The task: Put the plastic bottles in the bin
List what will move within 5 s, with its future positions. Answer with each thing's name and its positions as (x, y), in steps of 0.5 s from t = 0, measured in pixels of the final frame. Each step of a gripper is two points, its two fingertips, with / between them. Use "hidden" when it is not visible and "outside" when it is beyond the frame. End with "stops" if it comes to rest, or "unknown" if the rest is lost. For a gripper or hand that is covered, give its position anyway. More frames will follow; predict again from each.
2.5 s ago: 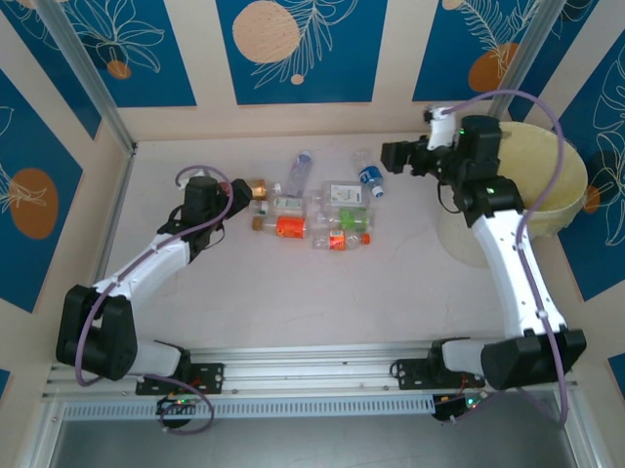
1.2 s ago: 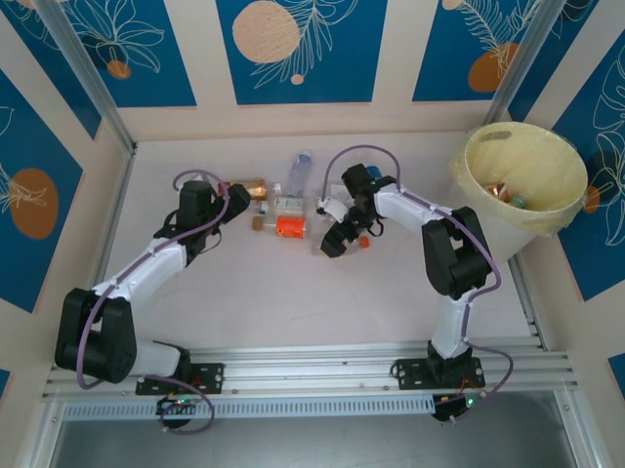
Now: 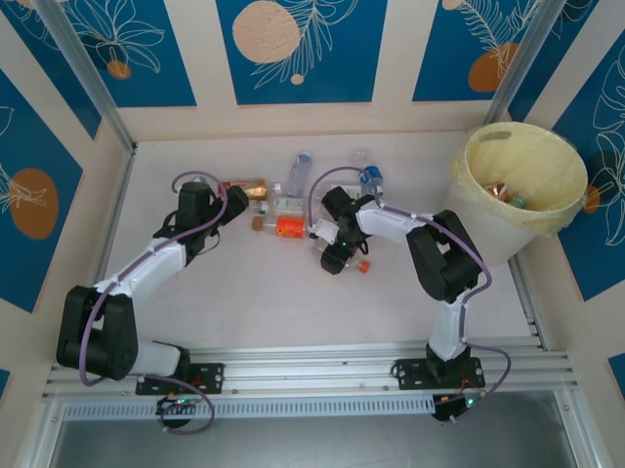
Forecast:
small clear bottle with orange cap: (342, 255) (353, 222) (429, 182) (499, 153) (536, 147) (543, 161) (529, 174) (515, 181) hidden hidden hidden
robot's left gripper: (215, 215)/(240, 196) (218, 217)/(242, 198) (226, 221)/(248, 202) (228, 217)/(250, 197) (227, 216)/(249, 196) (227, 216)/(249, 196) (228, 218)/(250, 198) (228, 219)/(250, 198) (223, 218)/(247, 198) (222, 208)/(238, 180) (231, 210)/(237, 180)
robot's right gripper: (331, 268)/(341, 251) (339, 229)/(350, 217) (406, 177)/(421, 174) (498, 139)/(512, 148) (525, 127)/(536, 138) (537, 143)/(552, 156) (510, 164)/(525, 176) (495, 161)/(517, 180) (495, 157)/(521, 177) (449, 151)/(484, 155) (401, 180)/(434, 166)

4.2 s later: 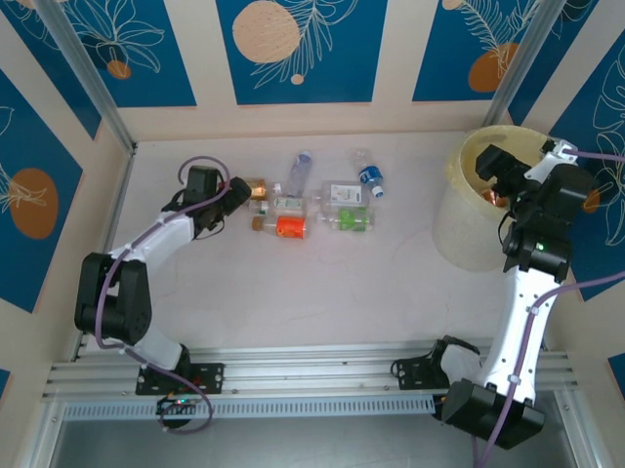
gold and red labelled bottle: (248, 189) (248, 189) (248, 189) (248, 187) (240, 187) (237, 175) (263, 160) (299, 173) (303, 173) (354, 166) (443, 150)
robot's left gripper: (220, 213)/(243, 192) (229, 207)/(240, 177) (228, 207)/(233, 176) (228, 200)/(231, 179) (225, 196)/(228, 177) (205, 179)/(210, 160) (254, 142)/(266, 134) (290, 149)/(302, 149) (293, 150)/(306, 150) (270, 152)/(295, 151) (239, 171)/(271, 164)
robot's right gripper: (491, 149)/(522, 166) (416, 167)/(449, 159) (399, 182)/(432, 168) (393, 188)/(426, 172) (387, 189)/(418, 172) (381, 182)/(412, 173) (334, 186)/(361, 172) (290, 189)/(312, 172) (288, 181)/(301, 175) (333, 176)/(349, 170) (416, 153)/(437, 153)

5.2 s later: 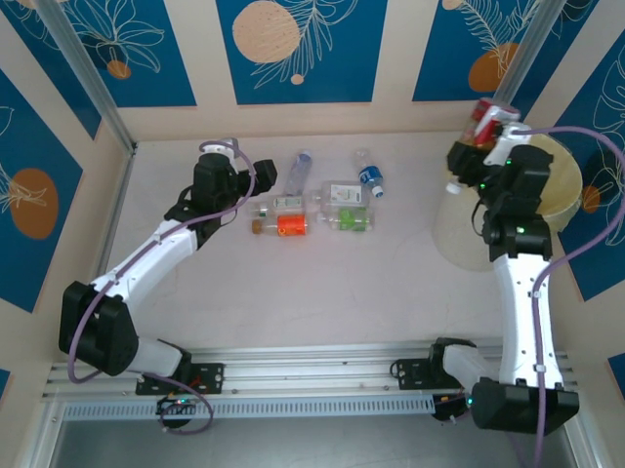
gold and red labelled bottle: (481, 142) (525, 143) (509, 155) (493, 164) (498, 180) (503, 189) stops
robot's left gripper: (237, 173)/(269, 165) (236, 181)/(268, 174) (233, 183)/(265, 175) (233, 190)/(263, 181) (232, 191)/(262, 181) (231, 192)/(261, 182) (232, 198)/(261, 185) (225, 204)/(253, 188) (220, 207)/(247, 190) stops
robot's right gripper: (460, 144)/(483, 150) (508, 141)/(529, 154) (491, 154)/(512, 166) (475, 153)/(504, 168) (481, 138)/(515, 151) (467, 143)/(496, 159) (388, 142)/(423, 135) (341, 213)/(362, 192) (339, 222)/(358, 201) (339, 241)/(356, 219) (338, 250)/(352, 226)

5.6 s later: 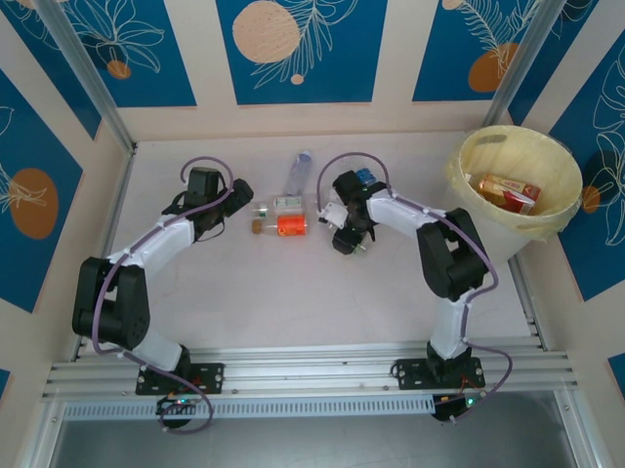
gold and red labelled bottle: (505, 192) (507, 192) (509, 193) (512, 193) (500, 195) (487, 197) stops
green labelled bottle: (347, 234) (400, 202) (453, 170) (507, 138) (495, 142) (498, 154) hidden hidden hidden (511, 211) (511, 211)
white bin with yellow liner: (507, 196) (510, 196) (514, 195) (518, 195) (508, 197) (495, 199) stops
robot's right gripper: (343, 246)/(351, 234) (371, 192)/(385, 182) (472, 153)/(492, 157) (489, 140)/(507, 147) (476, 153)/(493, 159) (464, 148)/(481, 153) (524, 172)/(544, 180) (519, 170)/(556, 183) (448, 147)/(493, 153) (353, 155)/(390, 151) (345, 163)/(375, 161)

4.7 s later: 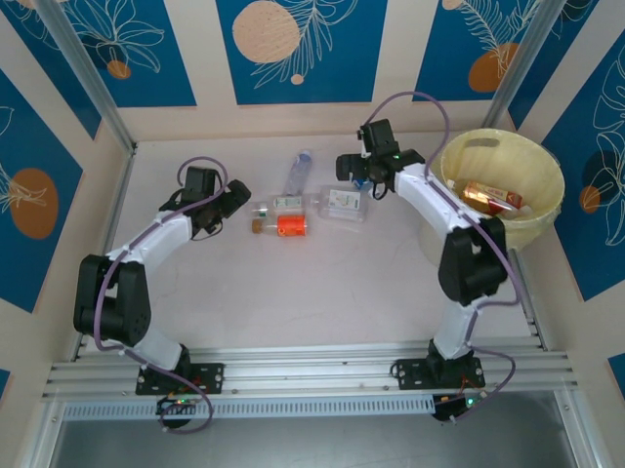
blue labelled bottle: (360, 175) (361, 177) (362, 179) (362, 180) (406, 160) (450, 139) (487, 164) hidden hidden hidden hidden
robot's left gripper: (220, 217)/(243, 195) (215, 222)/(238, 200) (213, 223)/(236, 200) (214, 223)/(237, 200) (215, 223)/(238, 200) (222, 223)/(243, 200) (223, 221)/(244, 198) (224, 220)/(244, 197) (227, 223)/(247, 199) (250, 239)/(261, 214) (259, 241)/(264, 219)
robot's right gripper: (345, 168)/(378, 166) (348, 168)/(377, 164) (342, 179)/(365, 173) (350, 179)/(367, 174) (350, 163)/(370, 156) (433, 130)/(460, 128) (470, 156)/(496, 157) (458, 177)/(495, 167) (456, 152)/(499, 149) (372, 164)/(407, 145) (348, 180)/(381, 157)

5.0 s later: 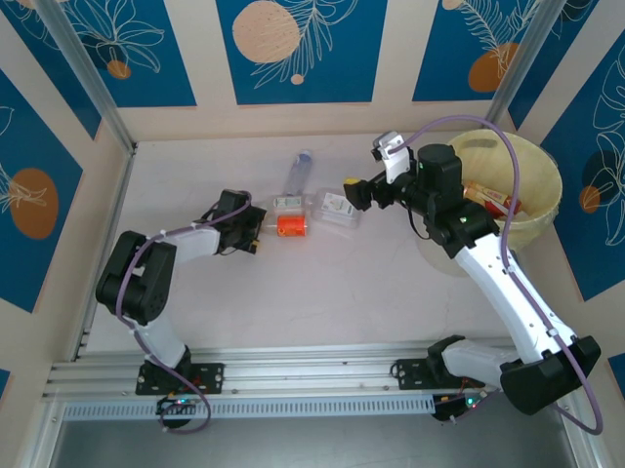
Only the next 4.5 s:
orange labelled bottle with gold cap: (282, 225) (285, 227) (288, 231) (294, 213) (311, 190) (324, 185) (336, 184) (442, 142) (507, 157) (496, 174)
robot's left gripper: (259, 241)/(264, 219) (261, 240)/(266, 221) (263, 234)/(266, 225) (267, 201)/(273, 195) (296, 155)/(301, 154) (303, 159)/(309, 160) (274, 160)/(298, 156) (247, 186)/(273, 173) (248, 194)/(273, 180) (246, 198)/(271, 184)
robot's right gripper: (348, 180)/(381, 157) (349, 186)/(382, 162) (348, 193)/(380, 170) (342, 197)/(373, 179) (313, 207)/(336, 189) (301, 201)/(311, 192) (323, 194)/(337, 186) (423, 147)/(444, 144) (495, 161)/(518, 166) (494, 164)/(537, 178)

